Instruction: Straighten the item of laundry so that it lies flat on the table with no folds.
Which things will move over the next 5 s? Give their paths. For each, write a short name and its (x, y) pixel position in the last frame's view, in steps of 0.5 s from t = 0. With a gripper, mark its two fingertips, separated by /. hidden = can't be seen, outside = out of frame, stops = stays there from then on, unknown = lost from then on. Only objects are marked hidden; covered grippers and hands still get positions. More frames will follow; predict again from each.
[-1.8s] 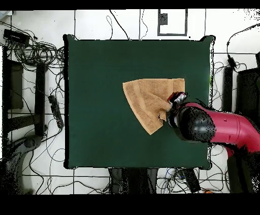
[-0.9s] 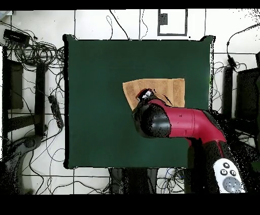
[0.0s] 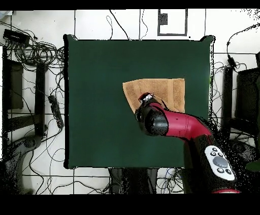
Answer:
gripper: (153, 98)/(153, 98) (154, 101)/(154, 101) (160, 111)/(160, 111) (159, 119)/(159, 119) (155, 120)/(155, 120) (155, 117)/(155, 117) (152, 120)/(152, 120) (149, 123)/(149, 123) stops

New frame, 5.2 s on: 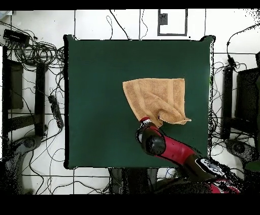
tan towel: (156, 102) (156, 101) (158, 101) (157, 101) (154, 100) (150, 98) (146, 97) (141, 96) (138, 95) (136, 95) (136, 95)
gripper: (148, 122)/(148, 122) (146, 119)/(146, 119) (143, 114)/(143, 114) (135, 108)/(135, 108) (129, 102)/(129, 102) (123, 98)/(123, 98) (116, 95)/(116, 95) (109, 95)/(109, 95) (106, 94)/(106, 94) (103, 94)/(103, 94) (104, 88)/(103, 94)

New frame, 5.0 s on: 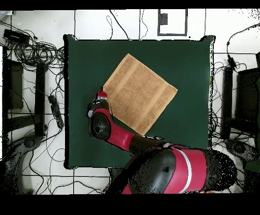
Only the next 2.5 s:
gripper: (104, 88)/(103, 94) (104, 89)/(103, 95) (104, 97)/(102, 104) (88, 114)/(88, 123) (102, 112)/(104, 121) (161, 106)/(163, 116)

